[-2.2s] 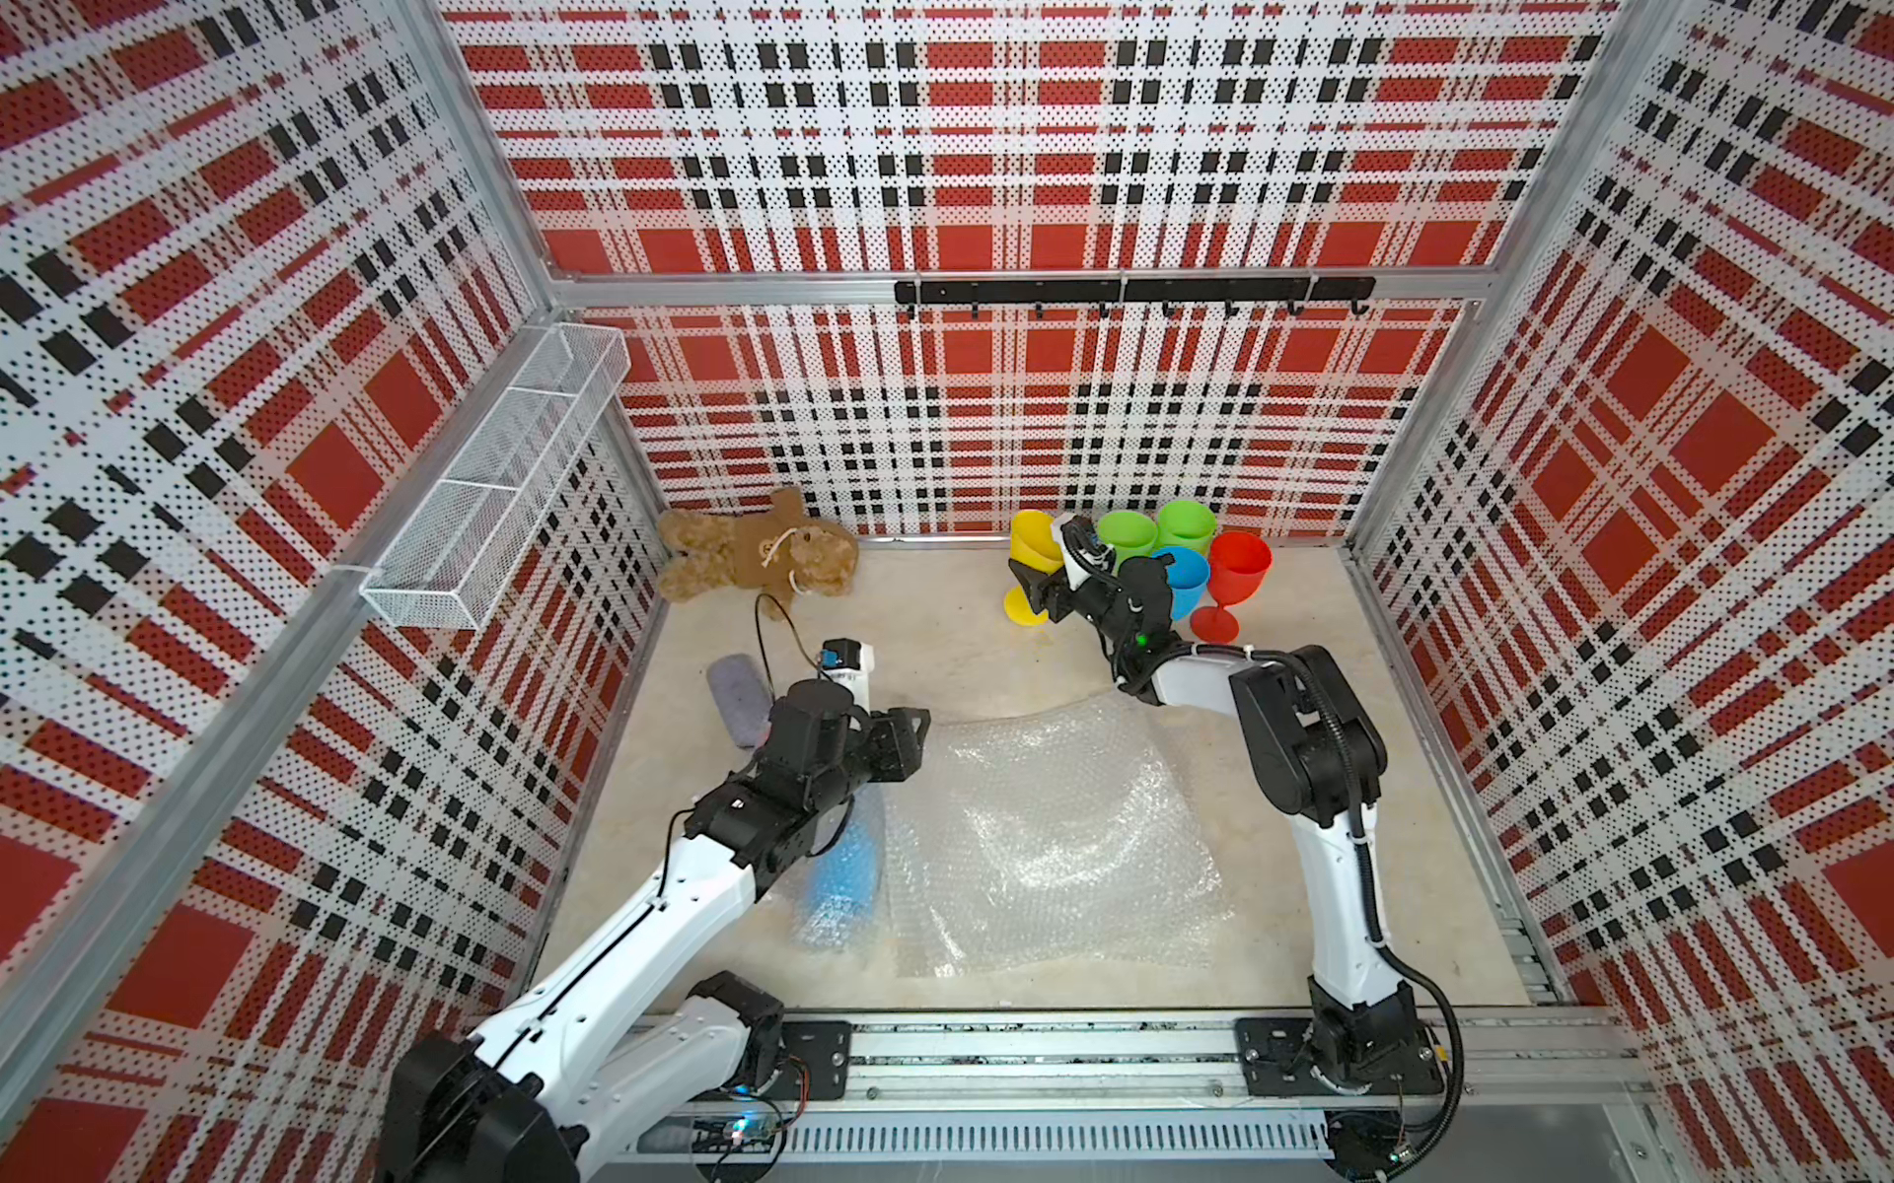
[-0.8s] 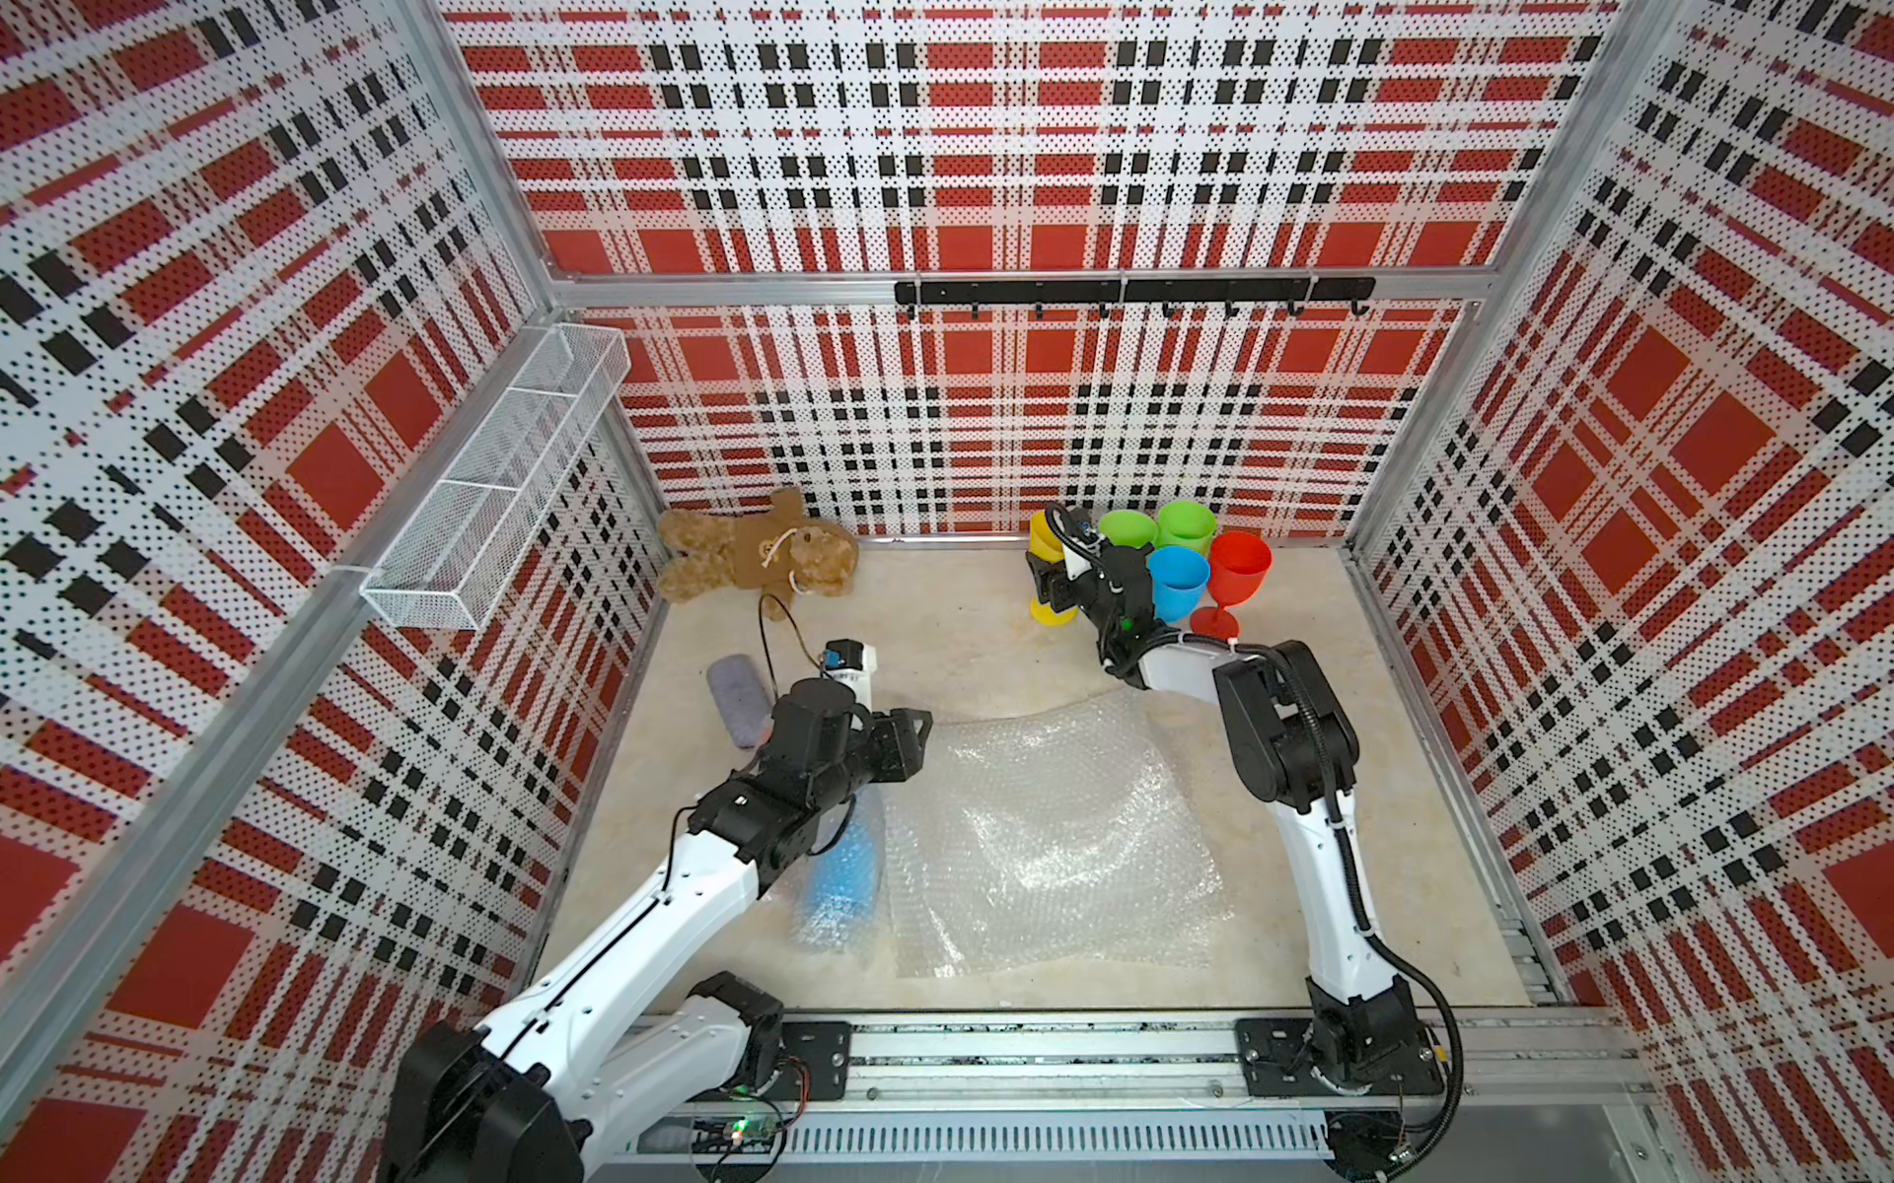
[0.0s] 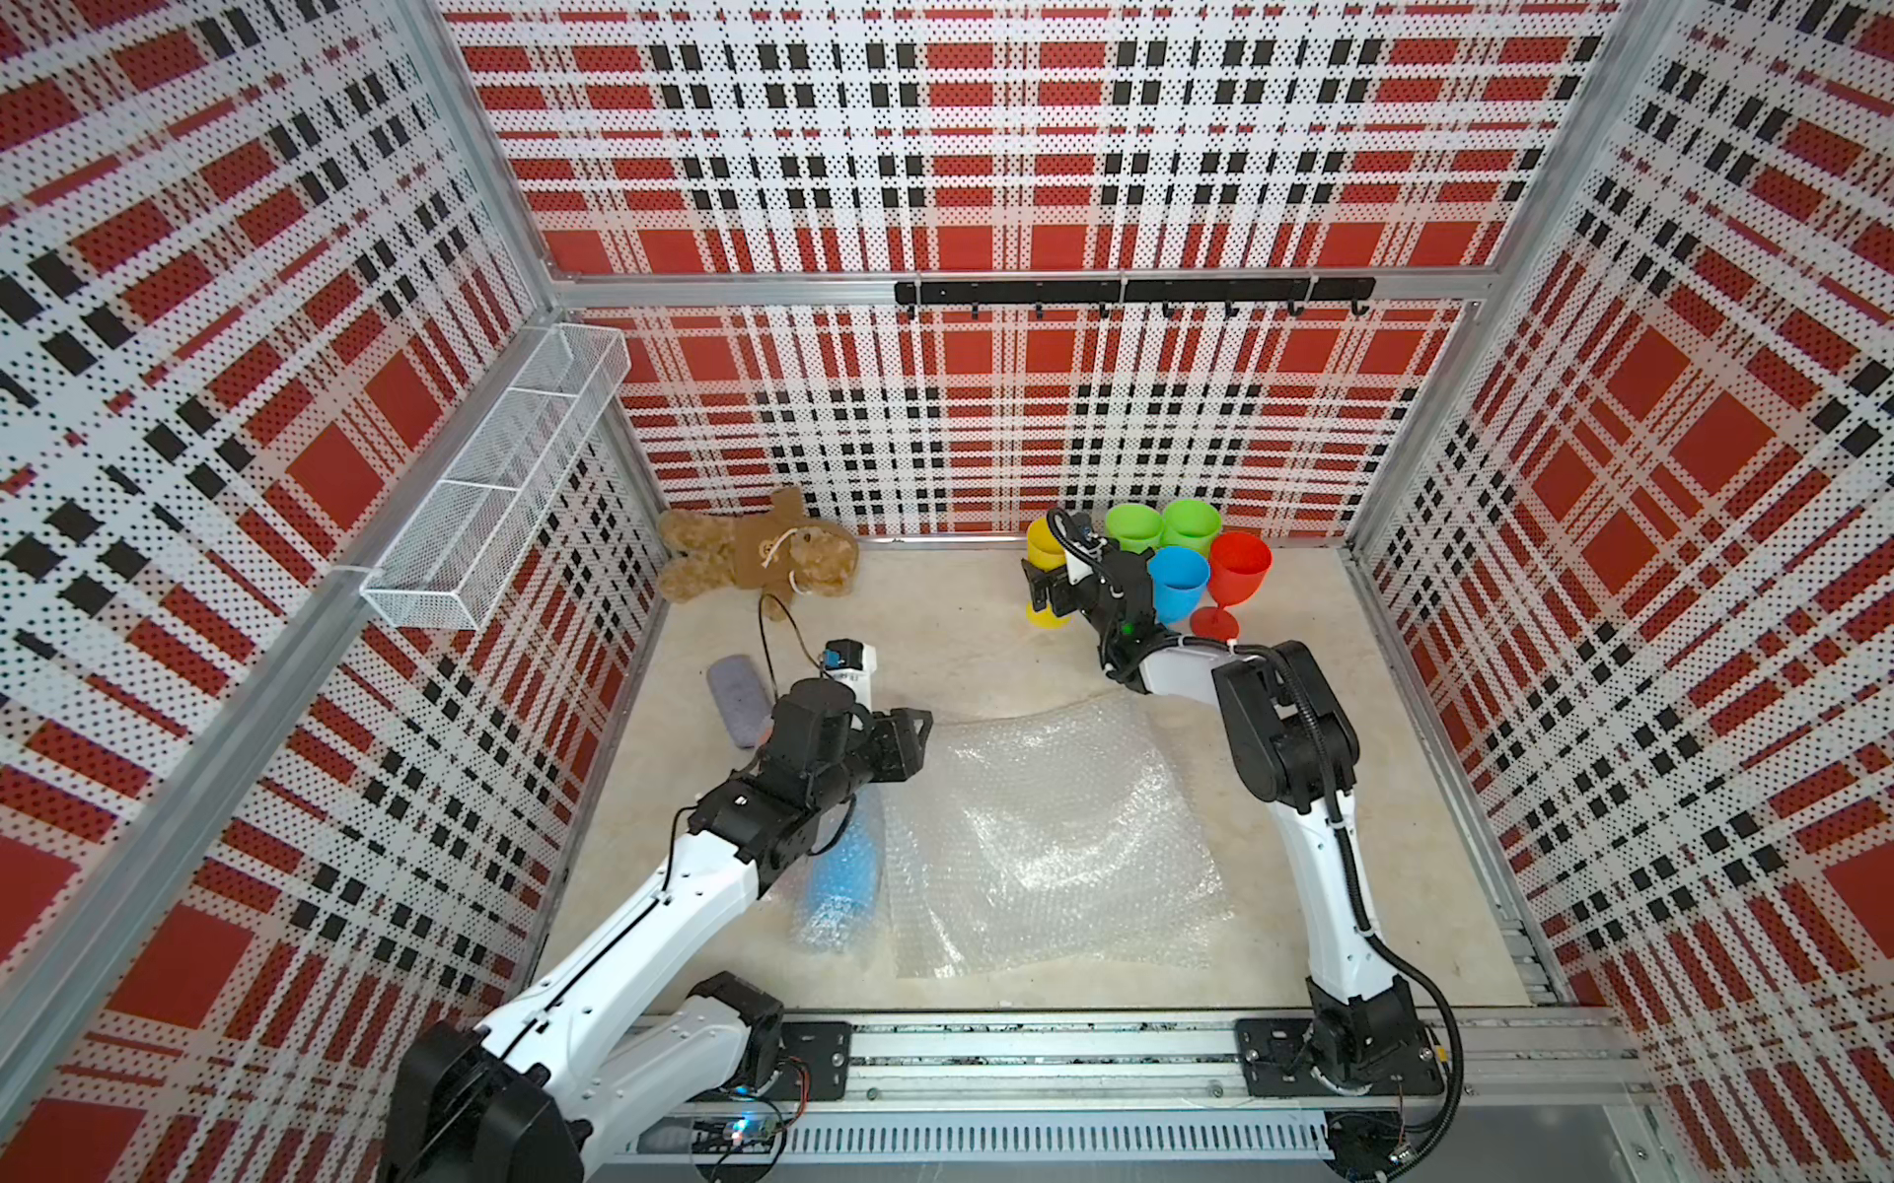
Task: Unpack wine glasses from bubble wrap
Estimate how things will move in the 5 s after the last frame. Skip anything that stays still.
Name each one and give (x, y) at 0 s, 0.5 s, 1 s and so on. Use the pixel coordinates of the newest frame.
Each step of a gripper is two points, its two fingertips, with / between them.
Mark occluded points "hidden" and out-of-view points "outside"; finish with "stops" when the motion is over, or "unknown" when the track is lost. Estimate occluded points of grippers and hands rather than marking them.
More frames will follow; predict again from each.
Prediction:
red wine glass: hidden hidden hidden (775, 825) (775, 825) (774, 823) (767, 815) (761, 782) (820, 747) (978, 765) (1039, 795)
clear bubble wrap piece: hidden hidden hidden (775, 825) (775, 825) (774, 823) (769, 815) (764, 783) (823, 749) (978, 766) (1039, 795)
robot's left gripper: (893, 720)/(930, 718) (889, 718)/(926, 715) (867, 719)/(918, 712) (742, 727)/(809, 686) (738, 769)/(811, 731) (735, 792)/(803, 764) (723, 781)/(789, 754) (713, 767)/(767, 743) (741, 650)/(802, 620) (963, 690)/(1019, 667) (1029, 794)/(1093, 763)
robot's right gripper: (1025, 560)/(1081, 536) (1027, 554)/(1085, 530) (1034, 459)/(1108, 433) (1094, 558)/(1163, 538) (1064, 668)/(1112, 655) (1065, 676)/(1109, 661) (1062, 680)/(1104, 664) (1063, 679)/(1108, 664) (1068, 679)/(1123, 669) (1102, 709)/(1158, 693) (1106, 742)/(1163, 727)

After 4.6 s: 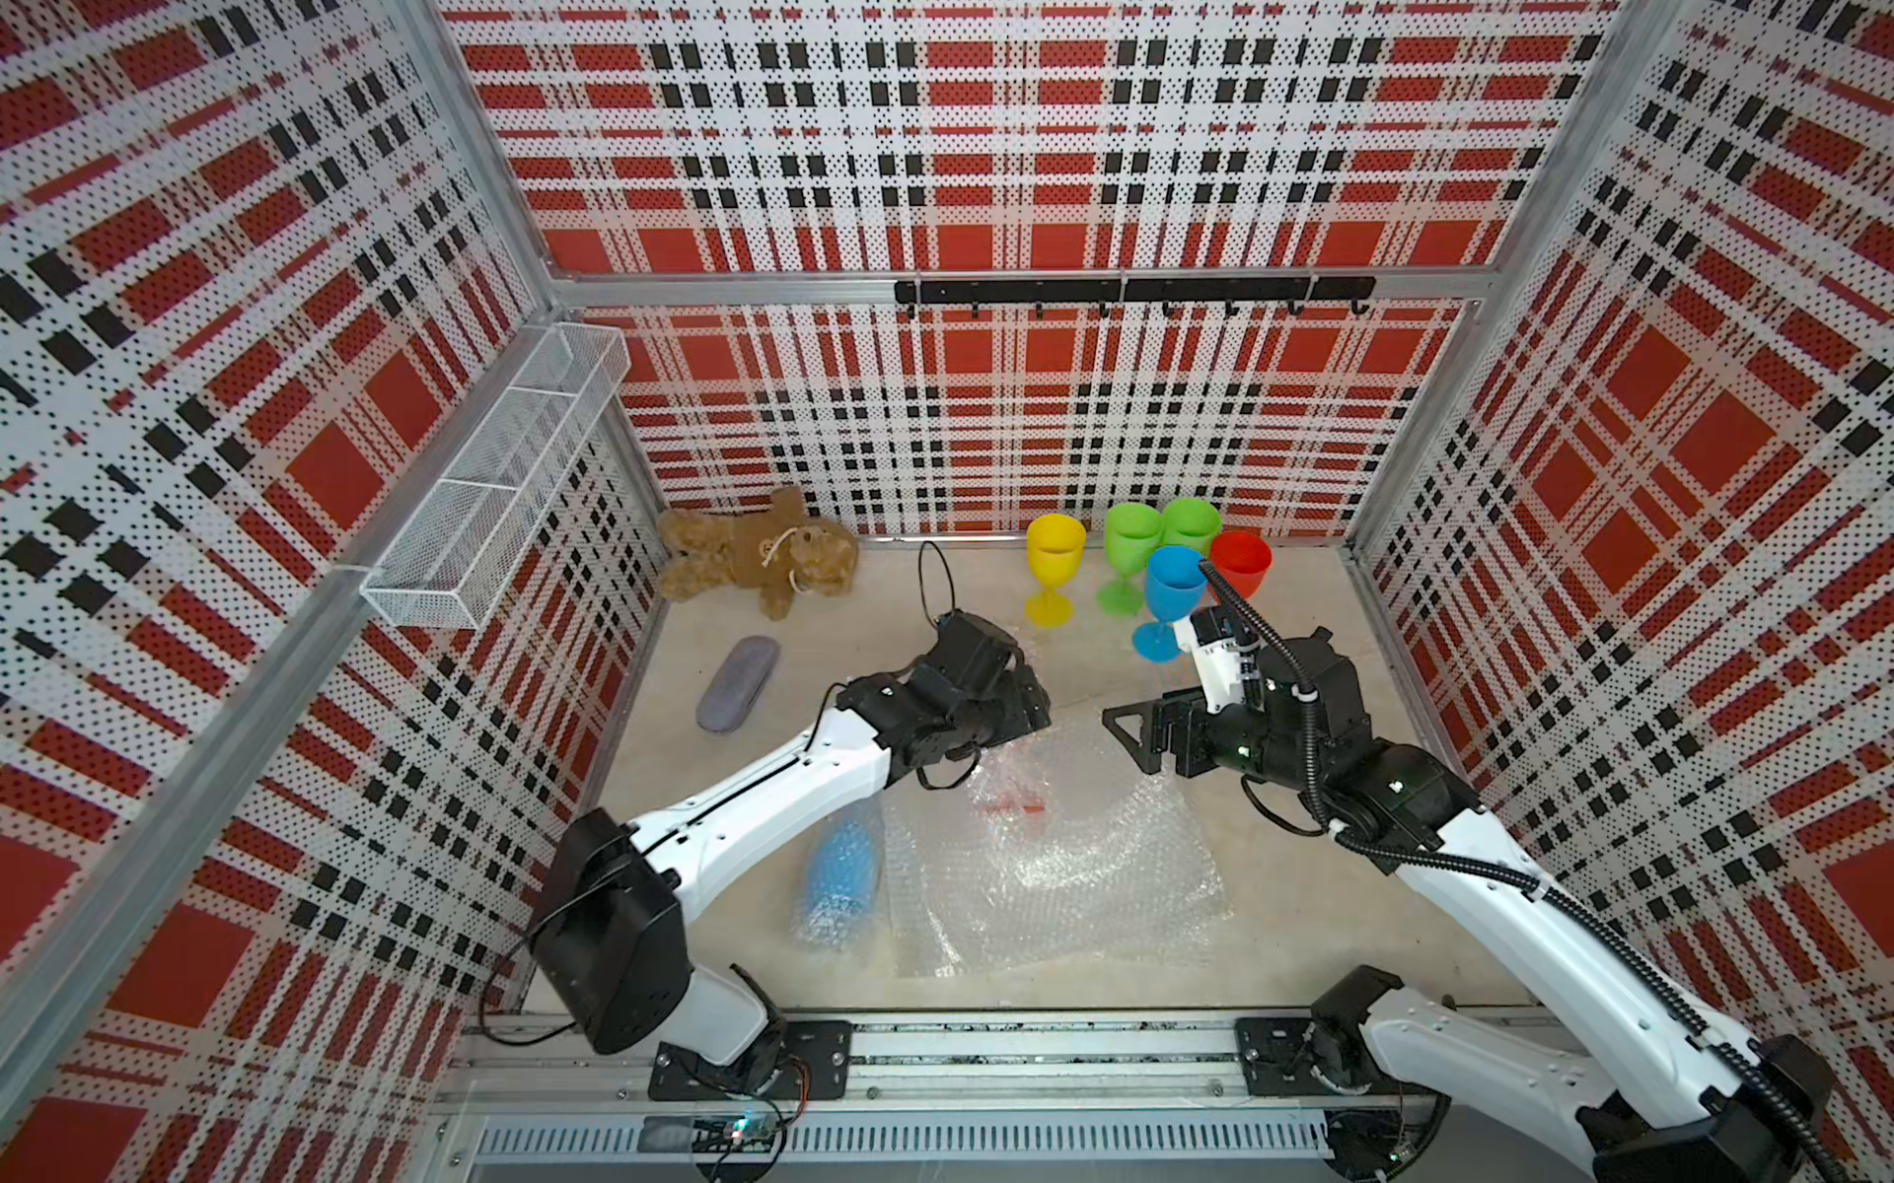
red wine glass: (1009, 769) (1047, 802) (1052, 782) (1048, 770) (1045, 771) (1040, 770) (1040, 767) (1049, 754) (1053, 796) stops
clear bubble wrap piece: (1009, 769) (1047, 802) (1054, 782) (1051, 770) (1048, 771) (1045, 770) (1046, 767) (1052, 751) (1068, 772) stops
robot's left gripper: (991, 724)/(1046, 701) (1033, 795)/(1096, 763) (1001, 707)/(1068, 680) (964, 733)/(1016, 713) (999, 743)/(1064, 750) (991, 766)/(1048, 774) (1010, 778)/(1048, 785) (1044, 768)/(1046, 769) (1035, 819)/(1037, 820) (1024, 830)/(1027, 830) (1015, 832)/(1017, 832)
robot's right gripper: (1105, 717)/(1162, 702) (1106, 743)/(1163, 728) (1109, 758)/(1164, 736) (1091, 768)/(1141, 756) (1065, 784)/(1089, 777) (1071, 784)/(1073, 783) (1068, 780)/(1069, 779) (1081, 757)/(1082, 757) (1112, 793)/(1114, 792) (1122, 804)/(1124, 804) (1124, 806)/(1125, 806)

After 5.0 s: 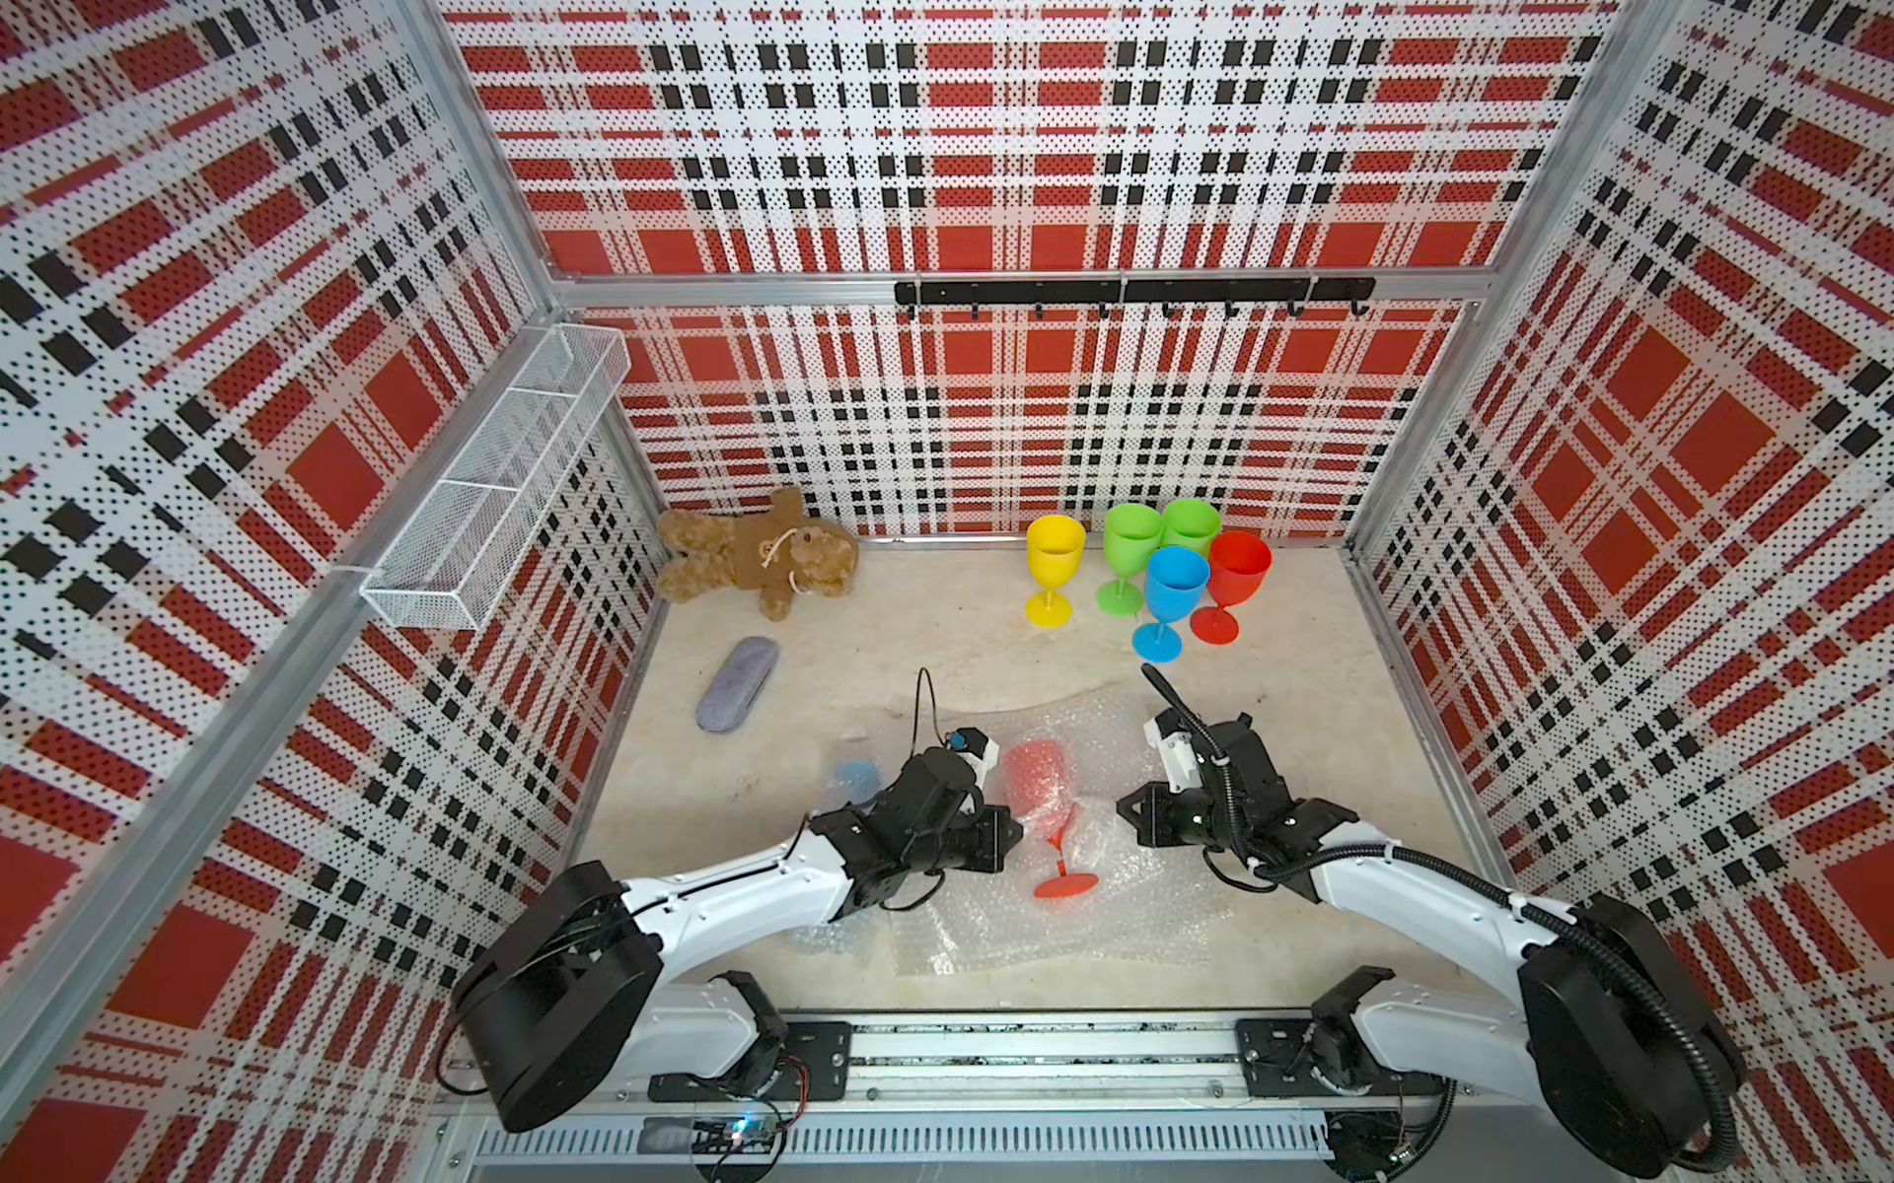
clear bubble wrap piece: (1068, 781) (1068, 781) (1054, 790) (1047, 795) stops
robot's left gripper: (1015, 832)/(1017, 832) (1010, 835)/(1012, 835) (996, 844)/(998, 844) (992, 846)/(994, 846) (1000, 837)/(1003, 837) (998, 832)/(1000, 832) (972, 839)/(998, 837) (941, 781)/(983, 776) (992, 779)/(1022, 775) (947, 817)/(976, 811) (947, 823)/(977, 818)
robot's right gripper: (1124, 806)/(1125, 806) (1130, 808)/(1132, 808) (1099, 790)/(1130, 782) (1040, 827)/(1082, 796) (1048, 795)/(1056, 789) (1077, 777)/(1079, 775) (1096, 770)/(1098, 769) (1084, 774)/(1086, 773) (1074, 778)/(1076, 777) (1107, 793)/(1118, 793) (1120, 771)/(1164, 770)

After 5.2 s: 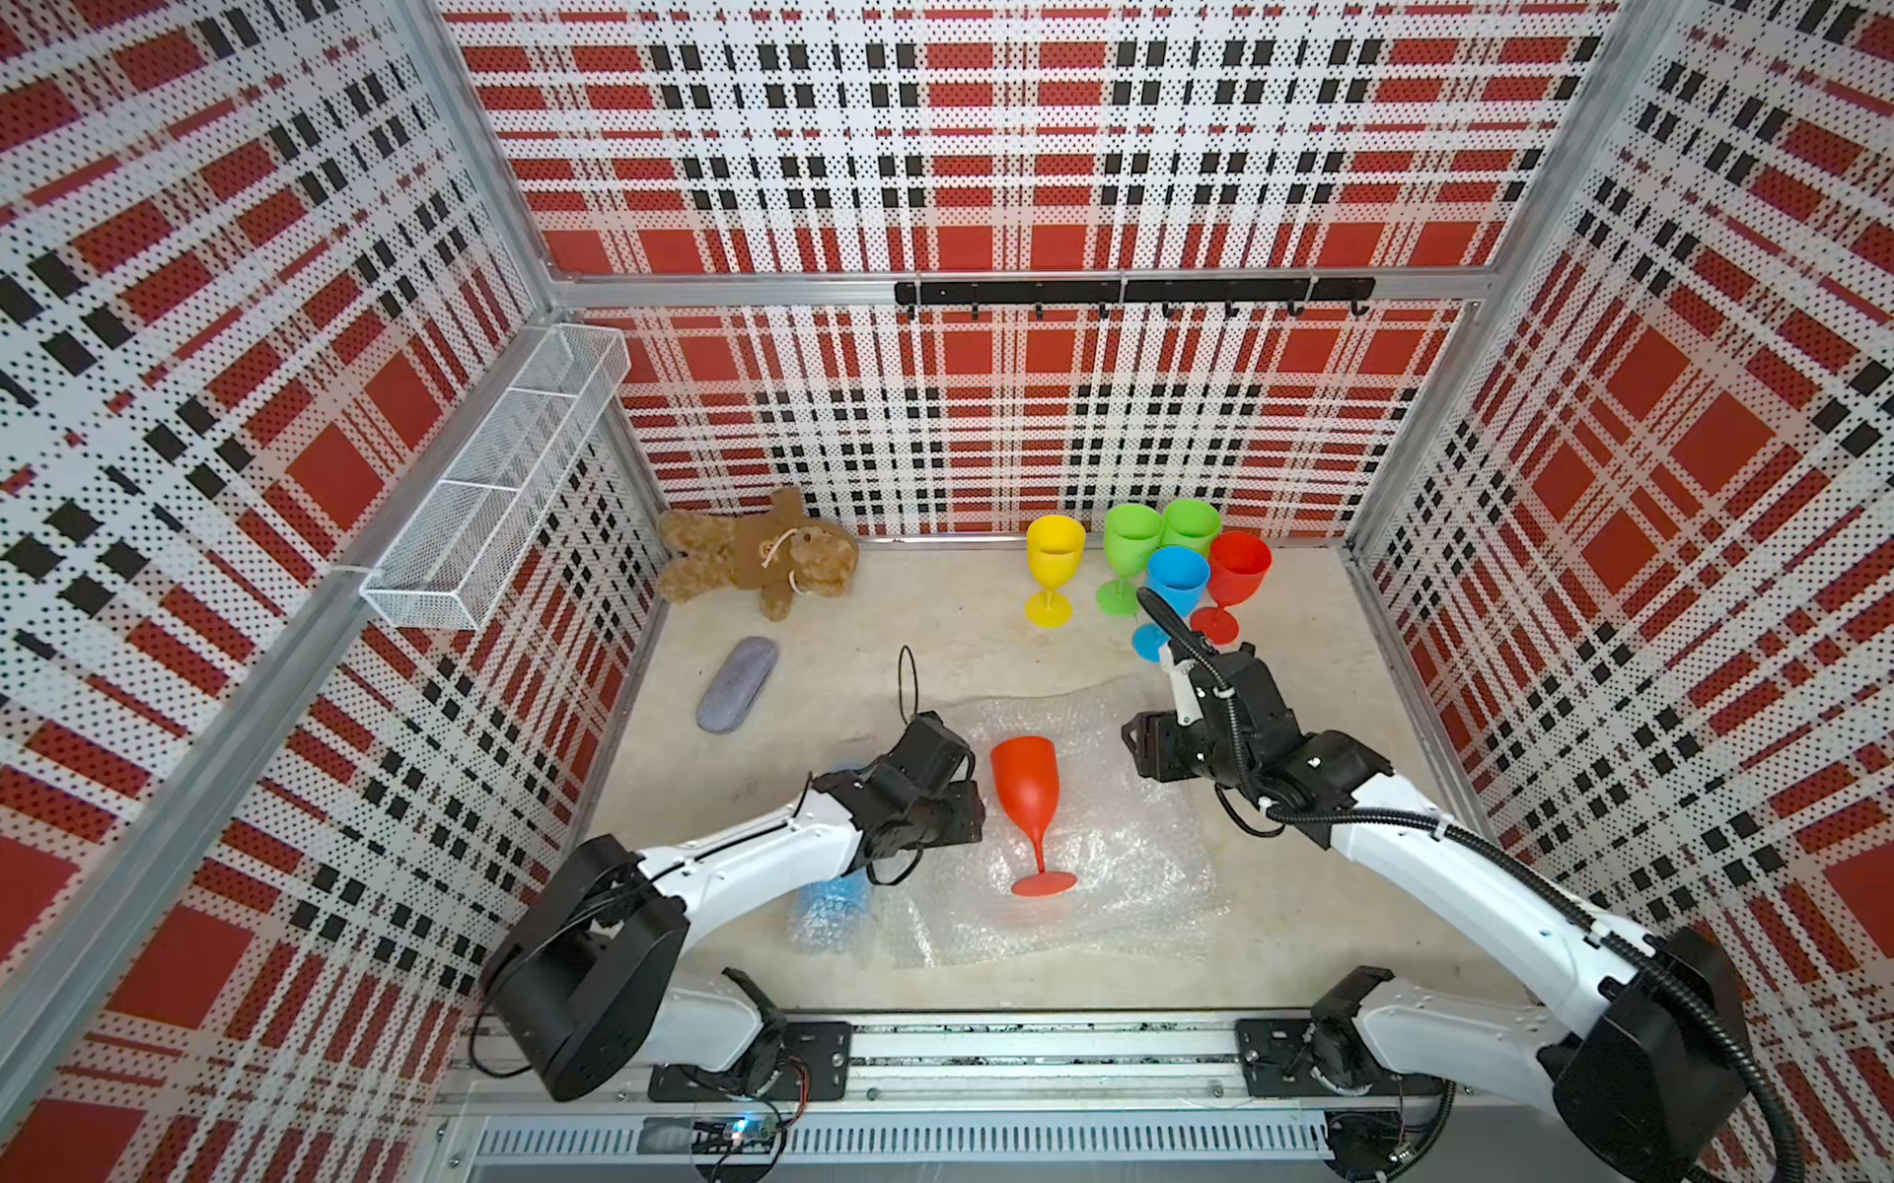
red wine glass: (1030, 804) (1030, 804) (1032, 811) (1035, 819) (1033, 808) (1042, 737) (1057, 661) (1101, 609) stops
robot's left gripper: (945, 817)/(983, 813) (909, 729)/(956, 726) (882, 713)/(930, 713) stops
robot's right gripper: (1125, 731)/(1171, 726) (1020, 743)/(1082, 718) (996, 778)/(1060, 756) (994, 788)/(1049, 771) (999, 753)/(1050, 743) (1014, 737)/(1062, 726) (1046, 628)/(1093, 607) (1081, 587)/(1129, 571) (1083, 590)/(1130, 577) (1087, 573)/(1137, 562) (1081, 582)/(1143, 568)

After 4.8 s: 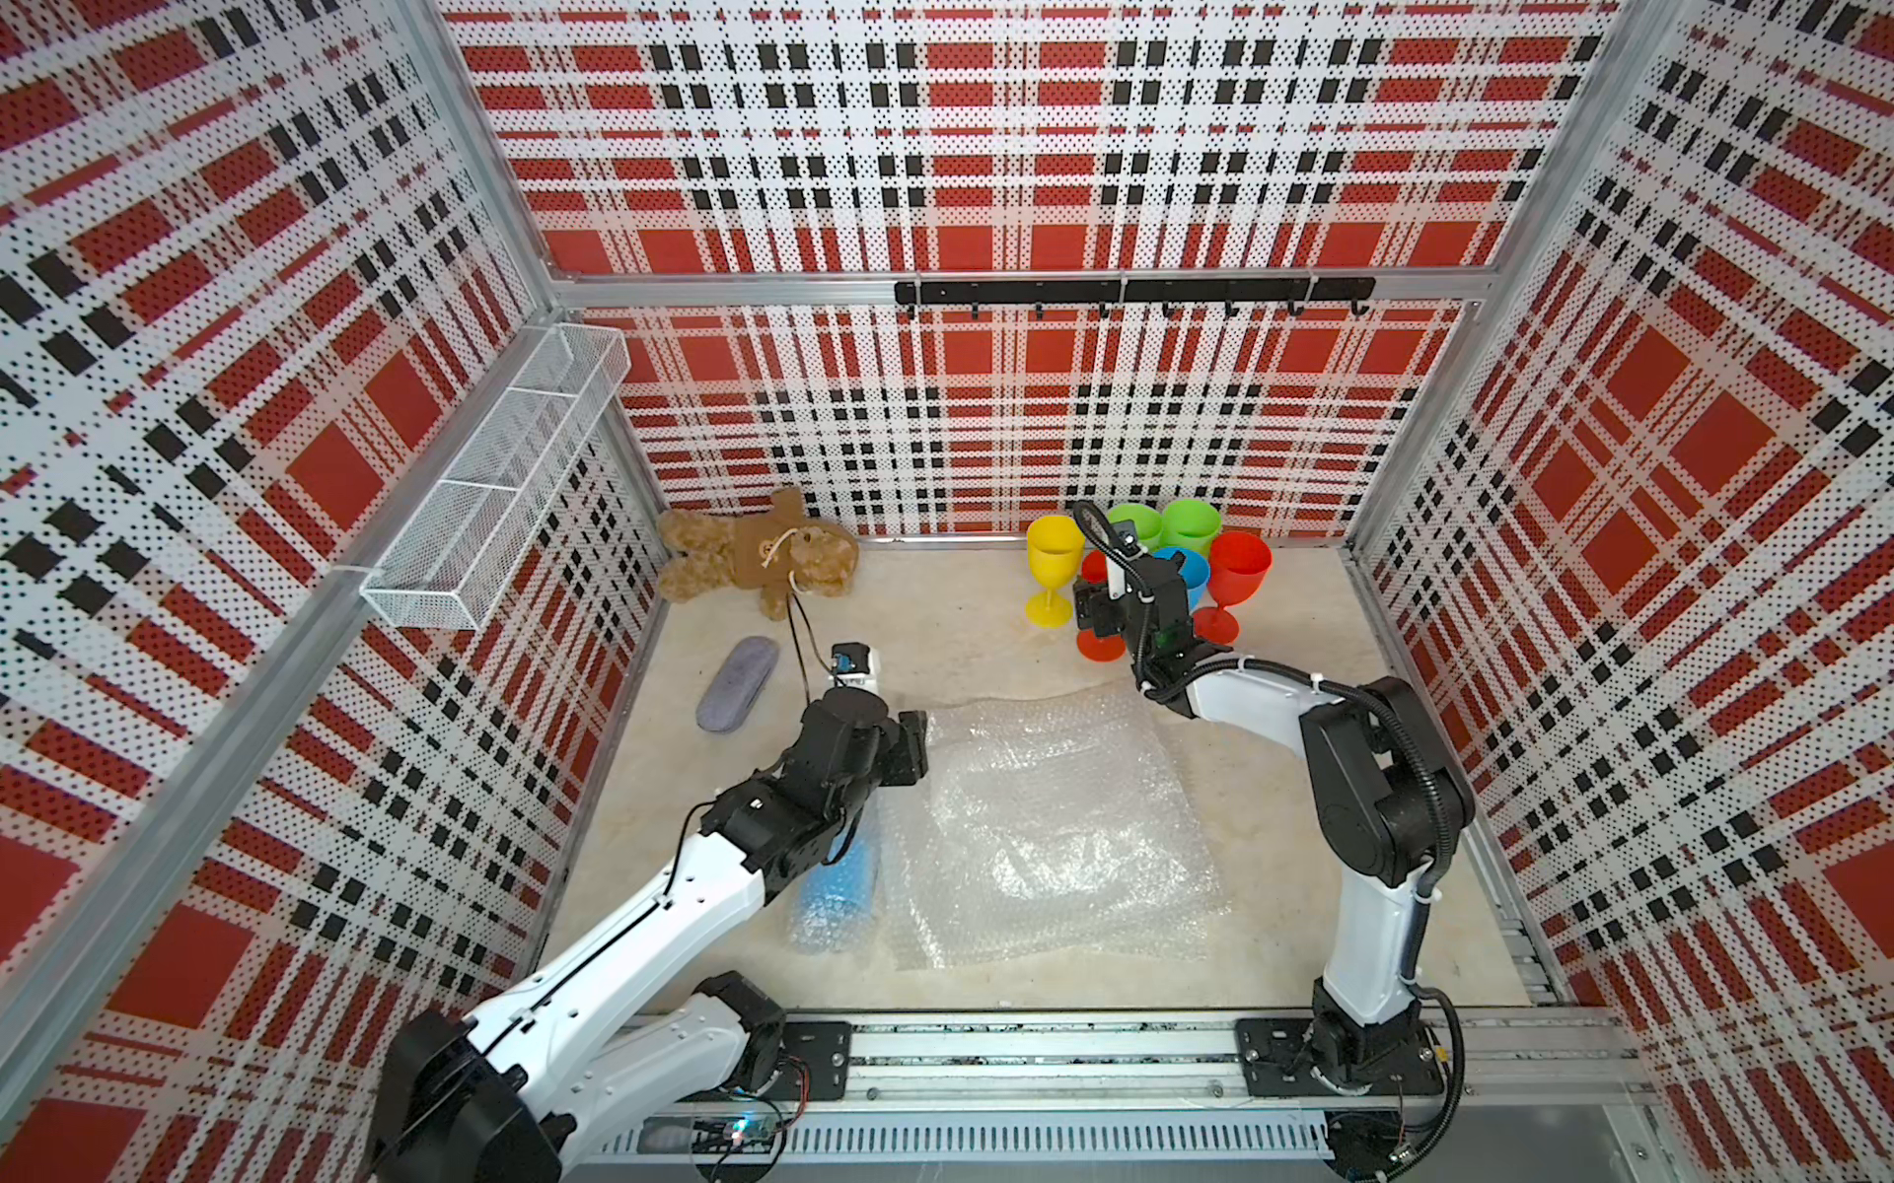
bubble-wrapped blue wine glass: (843, 852) (843, 852) (843, 852) (843, 852) (843, 852) (853, 868) (852, 878) (832, 884) (869, 795) (951, 767) (1014, 815)
robot's left gripper: (875, 720)/(924, 718) (875, 720)/(924, 718) (872, 720)/(923, 717) (846, 725)/(901, 715) (817, 801)/(872, 779) (817, 846)/(878, 829) (818, 885)/(882, 865) (801, 863)/(840, 845) (822, 780)/(865, 762) (952, 769)/(983, 753) (1039, 786)/(1057, 772)
robot's right gripper: (1082, 577)/(1141, 564) (1081, 582)/(1146, 568) (1086, 571)/(1154, 557) (1105, 526)/(1180, 515) (1099, 635)/(1174, 620) (1094, 678)/(1162, 661) (1076, 687)/(1139, 670) (1084, 704)/(1148, 698) (1110, 744)/(1177, 741) (1095, 757)/(1146, 752) (1109, 786)/(1143, 789)

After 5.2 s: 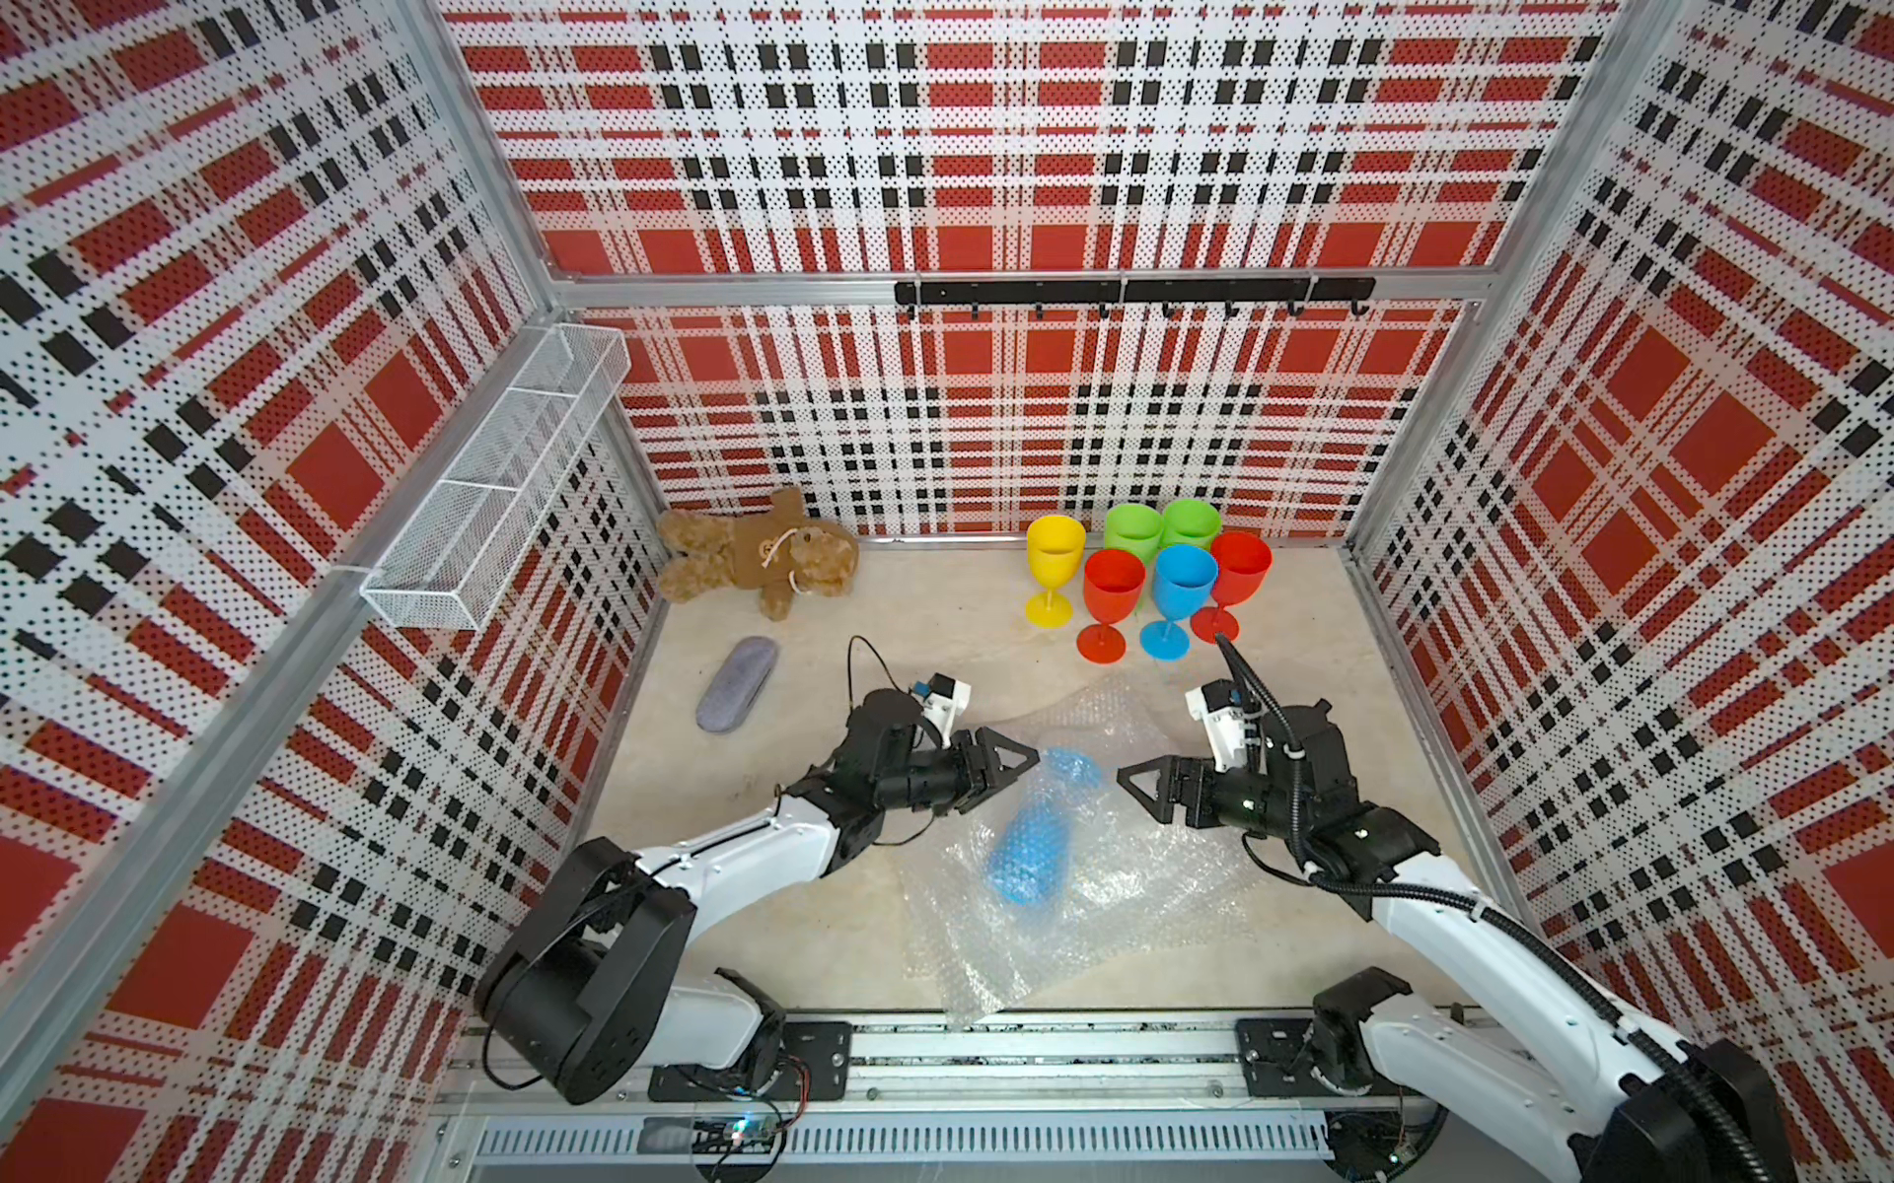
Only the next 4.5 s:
bubble-wrapped blue wine glass: (1039, 834) (1036, 831) (1024, 833) (1012, 835) (1000, 837) (1000, 837) (994, 839) (983, 838) (977, 812) (982, 780)
robot's left gripper: (1016, 773)/(1037, 757) (978, 746)/(1011, 737) (936, 760)/(973, 752) (900, 730)/(938, 720) (886, 723)/(928, 714) (870, 719)/(914, 710) stops
robot's right gripper: (1118, 778)/(1159, 777) (1079, 771)/(1136, 734) (1152, 768)/(1211, 778) (1154, 817)/(1189, 853) (1111, 705)/(1173, 678) (1044, 846)/(1012, 763) (1028, 879)/(987, 805) (1011, 861)/(987, 810) (1004, 821)/(995, 779) (1000, 803)/(1015, 770)

